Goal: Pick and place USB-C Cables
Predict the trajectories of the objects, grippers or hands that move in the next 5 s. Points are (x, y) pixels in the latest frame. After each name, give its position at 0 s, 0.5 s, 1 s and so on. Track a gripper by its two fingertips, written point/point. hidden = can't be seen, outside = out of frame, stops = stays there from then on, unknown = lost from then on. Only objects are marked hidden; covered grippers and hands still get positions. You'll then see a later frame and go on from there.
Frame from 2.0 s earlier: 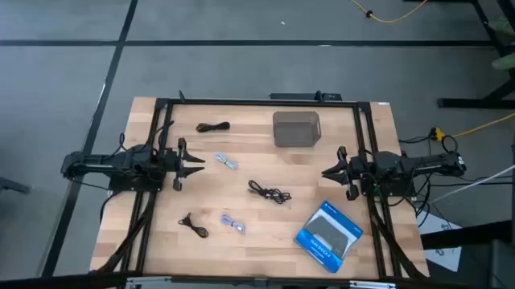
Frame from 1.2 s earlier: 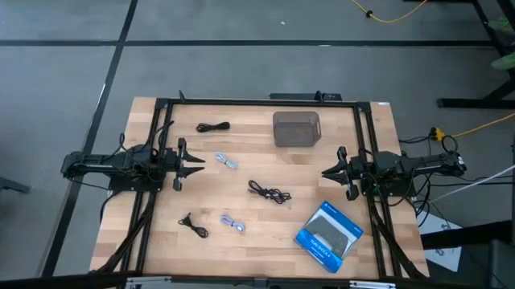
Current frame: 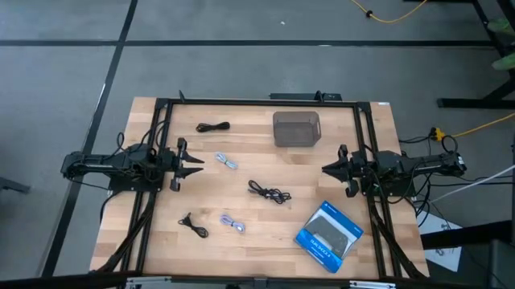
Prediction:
robot's left gripper: (204, 163)/(203, 168) (204, 157)/(203, 162) (197, 137)/(197, 140) (230, 134)/(232, 138) (231, 142)/(234, 145) (231, 151)/(234, 155) (224, 154)/(226, 158) stops
robot's right gripper: (323, 169)/(322, 167) (327, 149)/(328, 147) (326, 150)/(327, 148) (326, 151)/(327, 148) (323, 155)/(323, 153) stops

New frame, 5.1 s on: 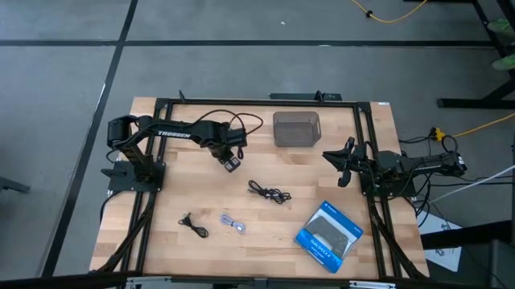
light blue coiled cable: hidden hidden hidden hidden hidden (285, 129) (302, 121) (300, 135) stops
robot's left gripper: (224, 154)/(227, 157) (230, 156)/(229, 160) (230, 161)/(228, 165) (227, 164)/(227, 166) (236, 160)/(236, 161) (289, 122)/(289, 123) (300, 123)/(300, 123) (298, 121)/(299, 125) (285, 134)/(286, 139) (234, 165)/(234, 171) (232, 201)/(231, 207)
robot's right gripper: (323, 155)/(323, 153) (323, 155)/(323, 153) (323, 156)/(323, 154) (323, 156)/(323, 154) (323, 156)/(323, 154) (335, 168)/(334, 165) (335, 167)/(334, 165) (334, 170)/(333, 167) (332, 171)/(331, 169) stops

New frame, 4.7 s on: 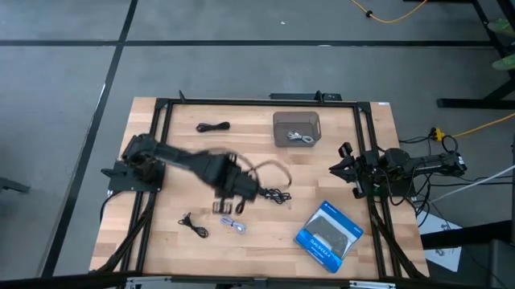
lavender coiled cable: (233, 223) hidden hidden hidden hidden hidden (297, 133) (305, 122) hidden hidden (286, 125)
robot's left gripper: (230, 182)/(229, 188) (233, 216)/(231, 221) (233, 219)/(231, 224) (230, 221)/(229, 226) (237, 219)/(237, 219) (262, 175)/(262, 175) (296, 121)/(296, 121) (304, 124)/(305, 125) (295, 124)/(296, 128) (288, 138)/(289, 142) (242, 185)/(241, 189)
robot's right gripper: (330, 172)/(329, 169) (329, 172)/(328, 170) (329, 172)/(328, 170) (327, 174)/(326, 172) (327, 174)/(326, 172) (330, 176)/(329, 173) (338, 182)/(336, 179) stops

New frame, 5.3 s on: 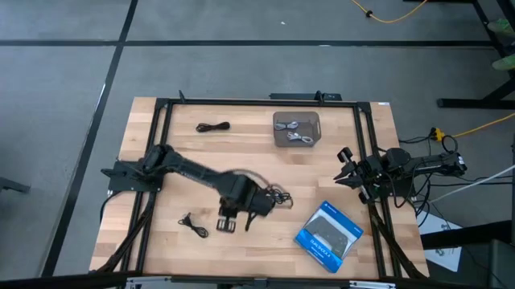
robot's left gripper: (228, 205)/(227, 209) (201, 220)/(202, 225) (187, 228)/(190, 232) (183, 239)/(186, 241) (193, 215)/(196, 217) (219, 178)/(222, 180) (229, 188)/(232, 190) (235, 198)/(238, 201) (215, 198)/(218, 200) (206, 185)/(209, 187) (214, 178)/(218, 180)

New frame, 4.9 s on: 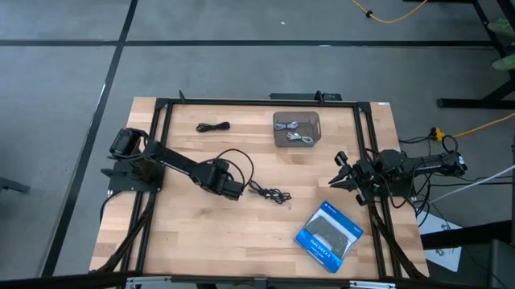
small black looped cable: hidden (212, 181) (212, 181) (211, 180) (211, 178) hidden (292, 120) (298, 125) (295, 131) stops
robot's left gripper: (215, 180)/(218, 182) (213, 173)/(216, 174) (209, 174)/(213, 176) (208, 175)/(210, 176) (223, 167)/(223, 167) (274, 133)/(274, 133) (299, 119)/(299, 119) (296, 121)/(297, 123) (293, 122)/(294, 125) (267, 126)/(267, 131) (231, 126)/(231, 130)

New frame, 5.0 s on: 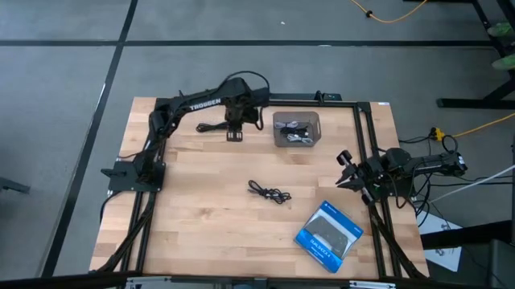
black tightly bundled cable: (212, 127) (212, 127) (212, 127) (212, 127) (212, 127) (212, 127) (212, 127) (212, 127) (212, 126) (213, 131) (253, 114)
robot's left gripper: (231, 126)/(231, 130) (217, 115)/(218, 118) (214, 111)/(217, 113) (225, 107)/(227, 109) (207, 117)/(209, 120) (213, 119)/(214, 121) (210, 124)/(211, 126) (216, 122)/(218, 127) (212, 123)/(214, 130) (214, 129)/(215, 131) (251, 116)/(252, 117)

